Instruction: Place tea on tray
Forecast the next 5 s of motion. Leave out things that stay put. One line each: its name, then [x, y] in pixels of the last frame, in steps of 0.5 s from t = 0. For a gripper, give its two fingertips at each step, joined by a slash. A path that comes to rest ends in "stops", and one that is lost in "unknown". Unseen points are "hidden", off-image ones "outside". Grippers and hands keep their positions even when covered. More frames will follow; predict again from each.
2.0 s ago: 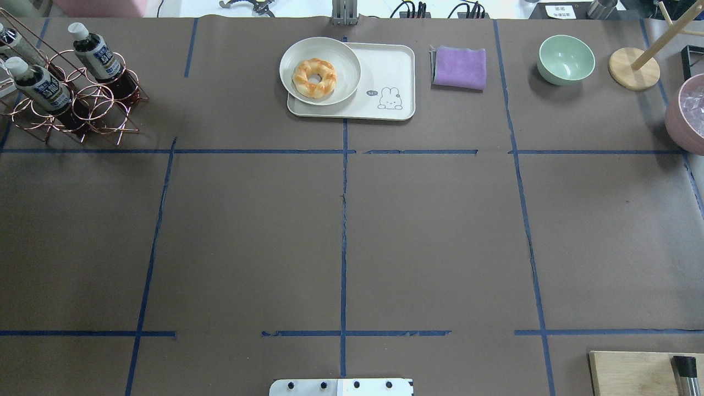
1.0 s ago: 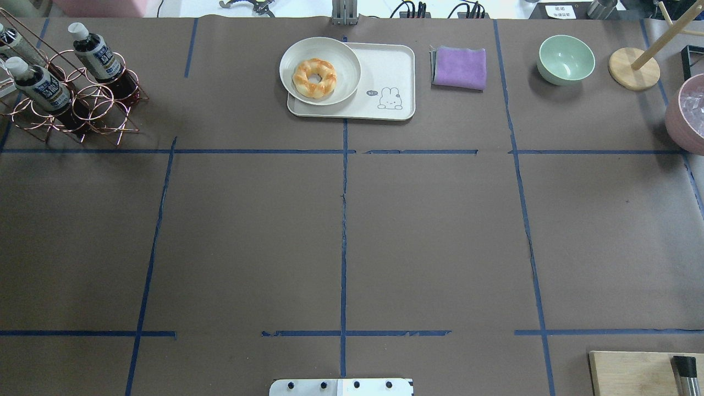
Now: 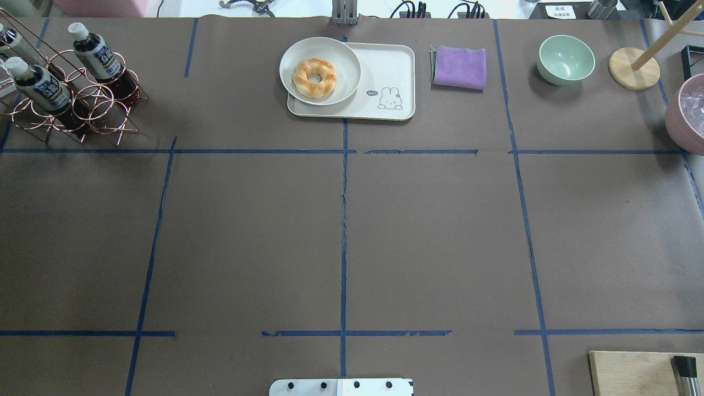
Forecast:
robot's left gripper: outside outside outside outside outside outside/[1, 70] outside/[22, 60] outside/[39, 66] [5, 64]/[42, 67] [9, 64]/[43, 67] [13, 63]/[40, 65]

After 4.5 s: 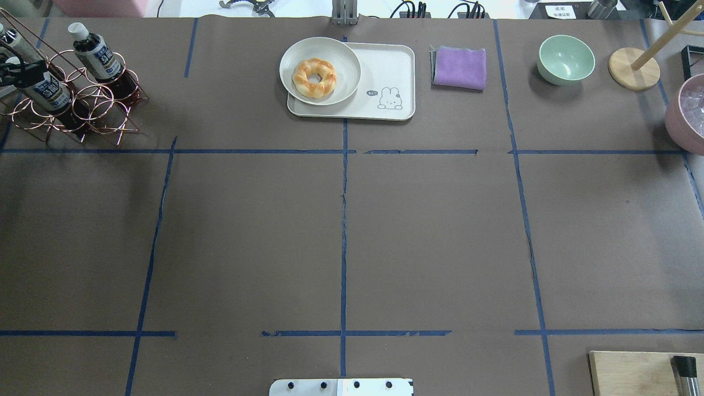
dark tea bottle with white cap: [52, 97] [47, 91] [43, 86] [39, 81] [27, 75] [13, 90] [26, 102] [122, 126] [218, 151] [293, 165] [324, 167]
robot's left gripper: [9, 64]/[43, 67] [14, 63]/[39, 65] [17, 62]/[33, 63] outside/[12, 44] outside outside outside [38, 58]/[58, 58] [188, 106]/[208, 105] [274, 129]/[293, 128] [304, 133]/[322, 131]

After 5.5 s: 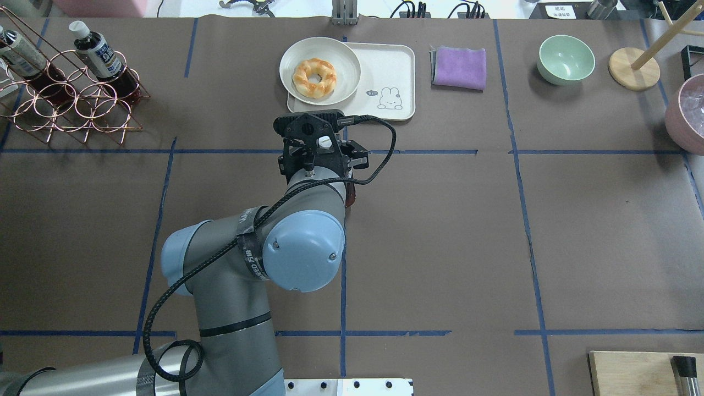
robot's left gripper: [319, 142]/[337, 140] [322, 144]/[339, 143] [307, 148]/[352, 145] [308, 141]/[360, 136] [266, 116]/[320, 112] [163, 115]/[216, 114] [46, 145]/[102, 148] outside/[5, 168] outside outside outside
robot's right gripper: outside outside outside outside outside outside outside [585, 87]/[635, 95] [456, 117]/[514, 124] [367, 142]/[425, 144] [312, 132]/[365, 137]

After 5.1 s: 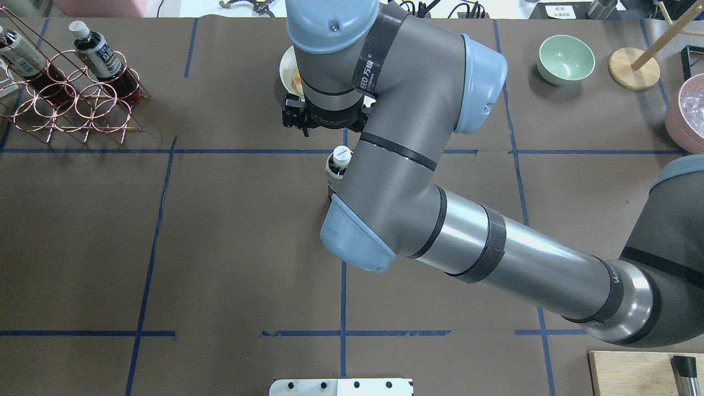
dark tea bottle with white cap: [342, 179] [342, 179] [342, 179] [342, 179] [342, 179] [343, 180] [343, 178] [348, 152] [365, 108] [387, 58] [393, 43]
robot's right gripper: [310, 132]/[363, 137] [315, 146]/[366, 149] [322, 152]/[366, 155] [329, 155]/[363, 157] [332, 157]/[360, 158] [334, 158]/[359, 159] [336, 158]/[354, 158] [336, 136]/[355, 137] [360, 81]/[379, 82] [386, 30]/[403, 30] [395, 16]/[411, 16]

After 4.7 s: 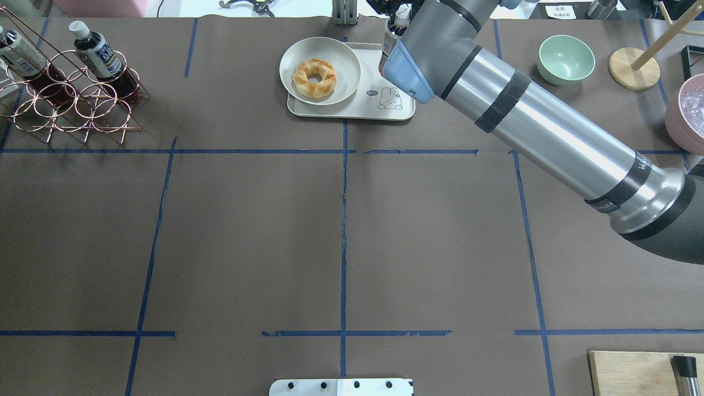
dark tea bottle with white cap: [395, 41] [392, 45] [390, 47] [389, 50] stops
robot's right gripper: [393, 20]/[409, 20] [393, 17]/[409, 16] [390, 22]/[406, 21] [389, 28]/[410, 27] [378, 23]/[418, 22] [384, 19]/[431, 20] [478, 67]/[529, 62] [624, 97]/[672, 85] outside outside outside

